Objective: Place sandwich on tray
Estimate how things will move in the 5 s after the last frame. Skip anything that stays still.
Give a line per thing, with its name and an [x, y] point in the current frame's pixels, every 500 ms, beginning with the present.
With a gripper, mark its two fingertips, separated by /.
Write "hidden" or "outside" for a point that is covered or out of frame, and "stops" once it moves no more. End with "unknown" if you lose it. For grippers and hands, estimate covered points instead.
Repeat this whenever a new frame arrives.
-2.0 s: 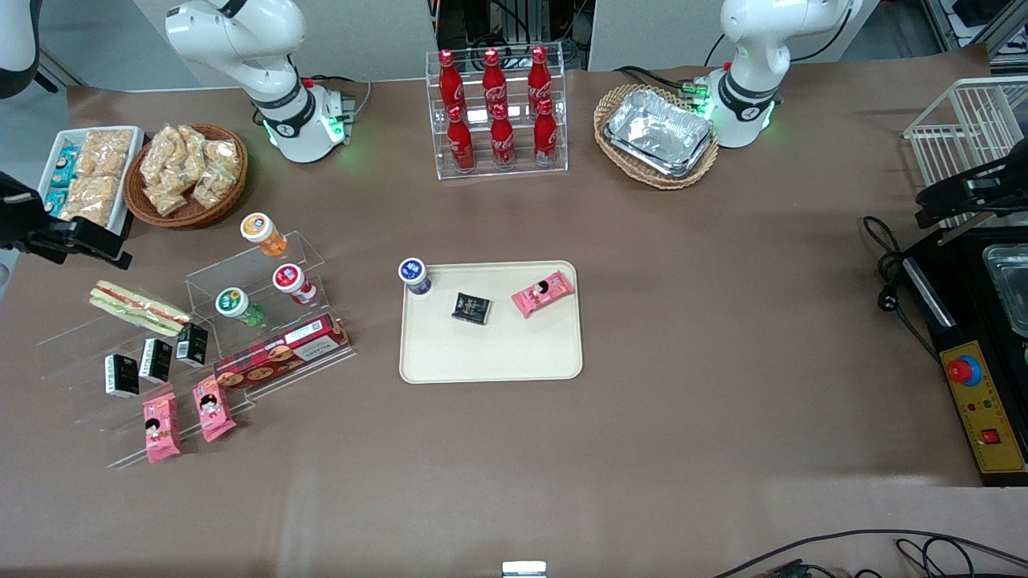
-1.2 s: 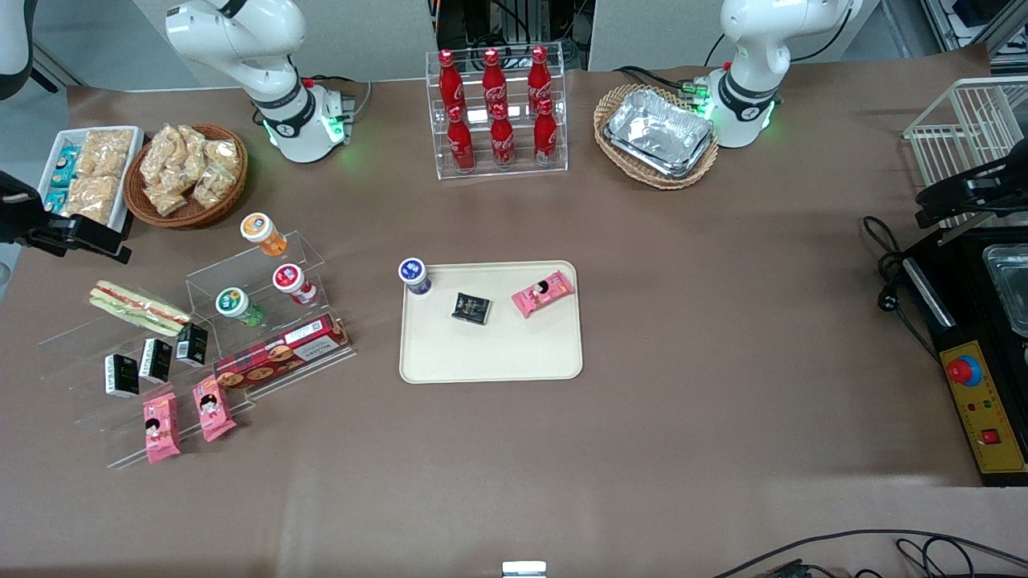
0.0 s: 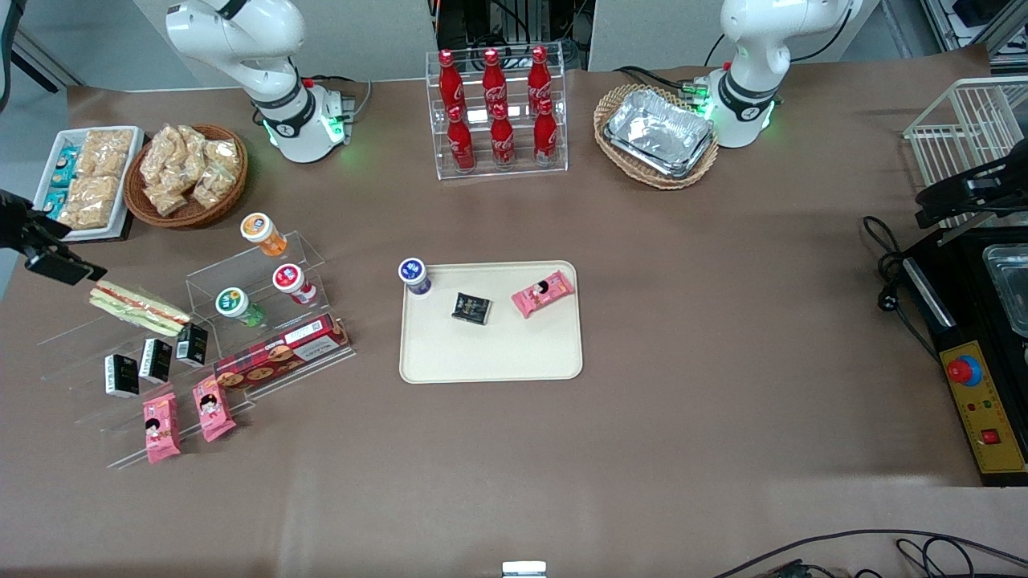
left gripper: [75, 242]/[104, 275] [93, 244]/[96, 302] [82, 263]/[72, 323] [109, 282]/[102, 337] [117, 281]/[112, 336] [119, 276]/[109, 331] [130, 271]/[120, 323] [135, 276]/[124, 326] [133, 291]/[126, 320] [127, 298]/[124, 318] [122, 299]/[120, 320]

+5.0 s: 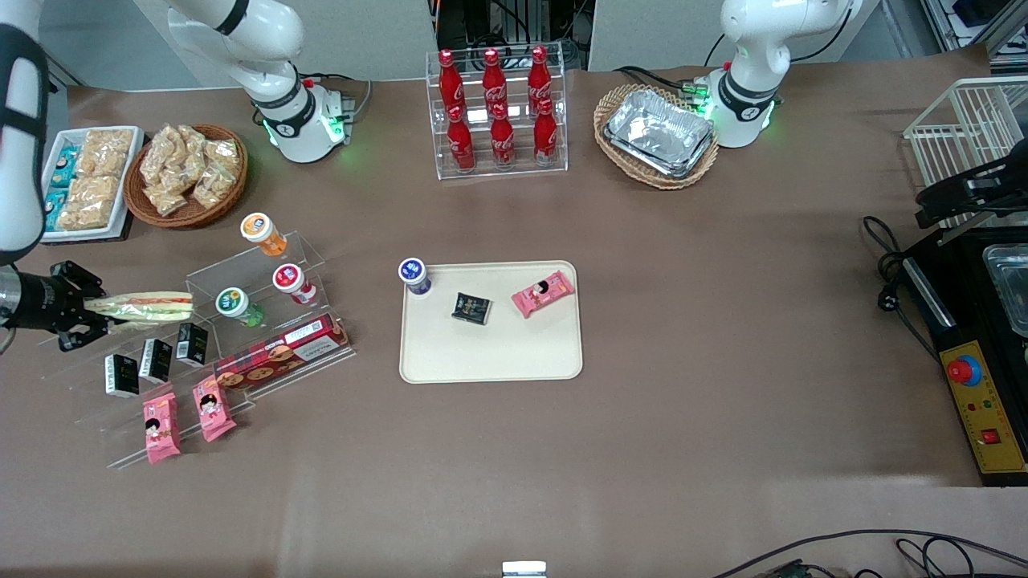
wrapped triangular sandwich: [141, 308] [183, 315] [234, 311] [252, 320] [307, 332] [382, 344] [440, 334] [458, 340] [459, 348] stops
left gripper: [122, 299]/[120, 320] [162, 310]/[169, 329] [226, 305]/[230, 321] [268, 294]/[259, 313] [316, 313]/[301, 329] [389, 329]/[376, 344] [447, 326]/[440, 344] [464, 332]/[458, 350] [465, 339]/[459, 359] [467, 338]/[458, 369] [464, 329]/[447, 371]

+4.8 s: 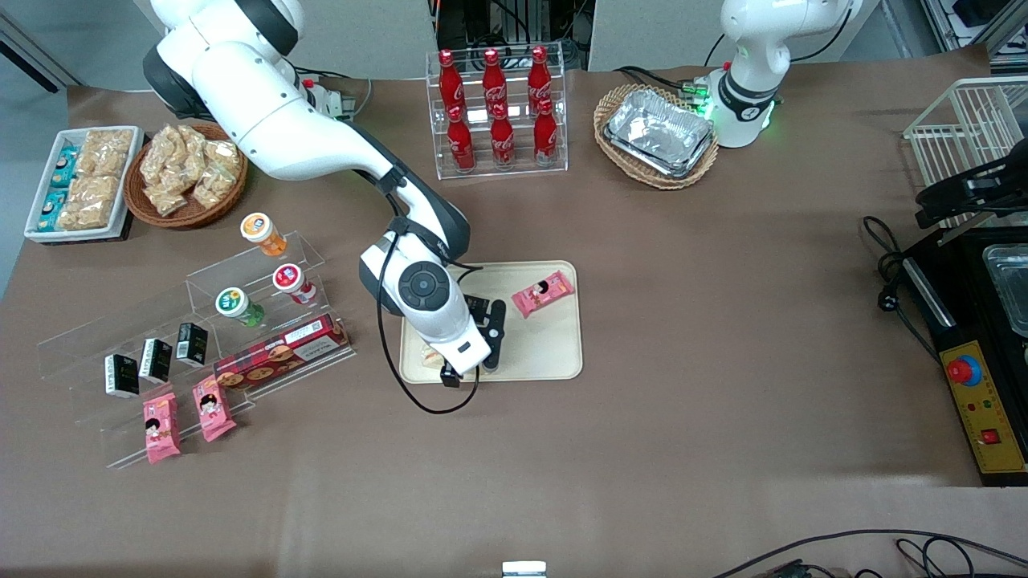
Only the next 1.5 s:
left gripper: [469, 332]/[456, 374] [457, 325]/[434, 367] [391, 300]/[357, 339] [285, 251]/[267, 282]

